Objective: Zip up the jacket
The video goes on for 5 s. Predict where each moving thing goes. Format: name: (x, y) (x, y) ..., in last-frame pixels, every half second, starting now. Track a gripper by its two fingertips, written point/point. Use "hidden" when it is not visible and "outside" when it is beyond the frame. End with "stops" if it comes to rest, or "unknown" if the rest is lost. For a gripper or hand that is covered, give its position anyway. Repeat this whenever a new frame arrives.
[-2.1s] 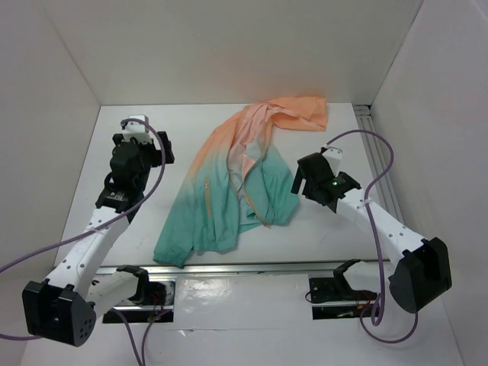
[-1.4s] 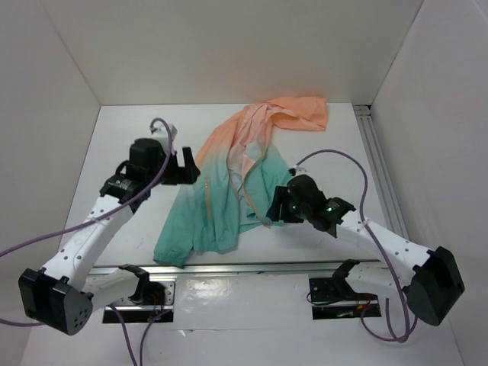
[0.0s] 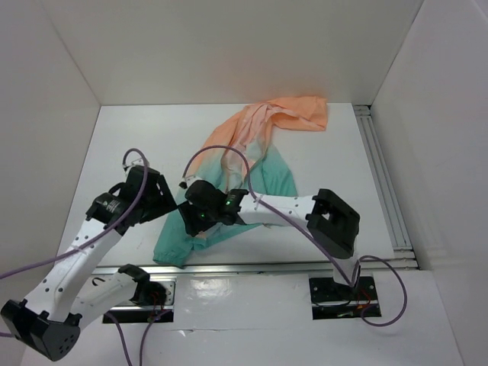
robot's left gripper: (157, 212)/(176, 204) (178, 220)/(194, 215) (206, 238)/(224, 238) (221, 230)/(221, 230) (201, 201)/(201, 201) (193, 197)/(193, 197) (197, 184)/(197, 184) (196, 186)/(196, 186) (196, 187)/(196, 187) (196, 197)/(196, 197) (191, 209)/(208, 205)
robot's right gripper: (188, 230)/(200, 223) (222, 213)/(226, 213) (259, 203)/(270, 206) (259, 215)/(270, 218) (236, 215)/(246, 216) (206, 216)/(221, 216) (208, 201)/(216, 204) (213, 202)/(220, 208) (210, 197)/(214, 199) (217, 189)/(217, 189) (224, 200)/(224, 200)

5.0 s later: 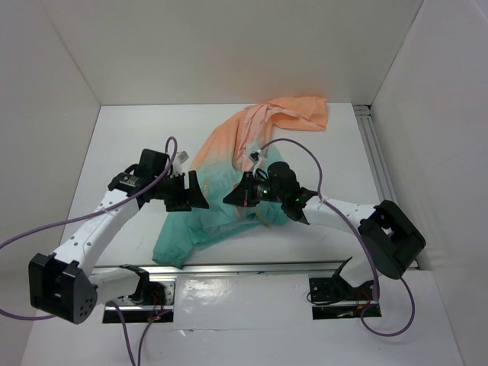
robot's left gripper: (192, 209)/(208, 206) (217, 227)/(234, 226) (223, 217)/(240, 217) (230, 213)/(246, 214) (232, 213)/(241, 214) (235, 218)/(235, 218) stops
robot's right gripper: (224, 200)/(224, 200) (229, 205)/(229, 205) (228, 204)/(228, 204) (227, 204)/(227, 204) (227, 204)/(227, 204) (227, 208)/(227, 208) (227, 207)/(227, 207) (228, 208)/(228, 208) (228, 208)/(228, 208) (228, 208)/(228, 208) (230, 203)/(244, 206)

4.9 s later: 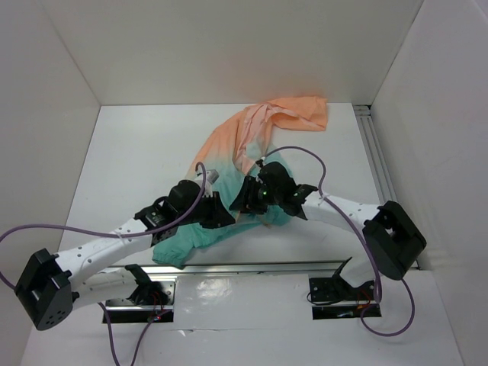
robot's left gripper: (234, 220)/(234, 220) (213, 211)/(213, 211) (205, 190)/(205, 190) (207, 194)/(208, 193) (209, 195)/(209, 195) (210, 197)/(211, 196) (212, 198)/(213, 197) (225, 203)/(225, 203) (227, 207)/(227, 207) (244, 221)/(246, 221) (256, 231)/(264, 232)
robot's right gripper: (230, 207)/(239, 210) (258, 207)/(264, 208) (258, 217)/(270, 215) (259, 222)/(265, 220) (255, 225)/(262, 222) (257, 225)/(259, 224) (252, 217)/(253, 217) (252, 213)/(252, 213) (247, 209)/(247, 209) (273, 213)/(273, 213) (287, 219)/(287, 219)

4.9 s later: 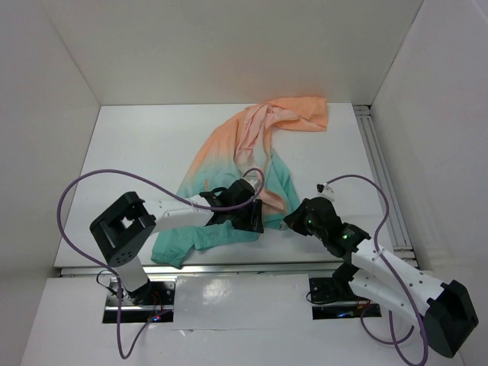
robot's left gripper: (253, 229)/(263, 230) (254, 234)/(262, 235) (257, 233)/(257, 233) (247, 221)/(247, 221) (250, 218)/(250, 218) (253, 220)/(253, 220) (252, 221)/(252, 221) stops
robot's right gripper: (286, 219)/(286, 219) (289, 220)/(290, 220) (286, 219)/(286, 219) (266, 219)/(266, 219) (261, 221)/(261, 221) (260, 220)/(261, 220) (260, 220)/(260, 220) (264, 223)/(264, 223) stops

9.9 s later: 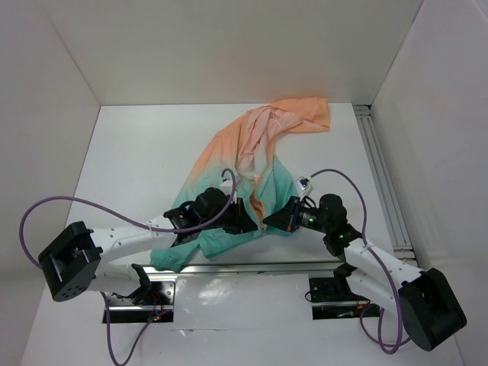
robot's left gripper: (257, 227)/(257, 227) (258, 227)/(258, 227) (259, 229)/(259, 229) (259, 229)/(259, 229) (260, 230)/(260, 230) (262, 231)/(262, 231) (261, 234)/(261, 234) (261, 236)/(261, 236) (260, 240)/(260, 240) (255, 239)/(255, 239) (248, 236)/(248, 236)
robot's right gripper: (264, 219)/(264, 219) (264, 219)/(264, 219) (264, 219)/(264, 219) (265, 219)/(265, 219) (265, 219)/(265, 219) (266, 218)/(266, 218) (265, 212)/(271, 213) (279, 218)/(286, 221) (284, 234)/(291, 236) (275, 245)/(284, 245) (262, 249)/(267, 245)

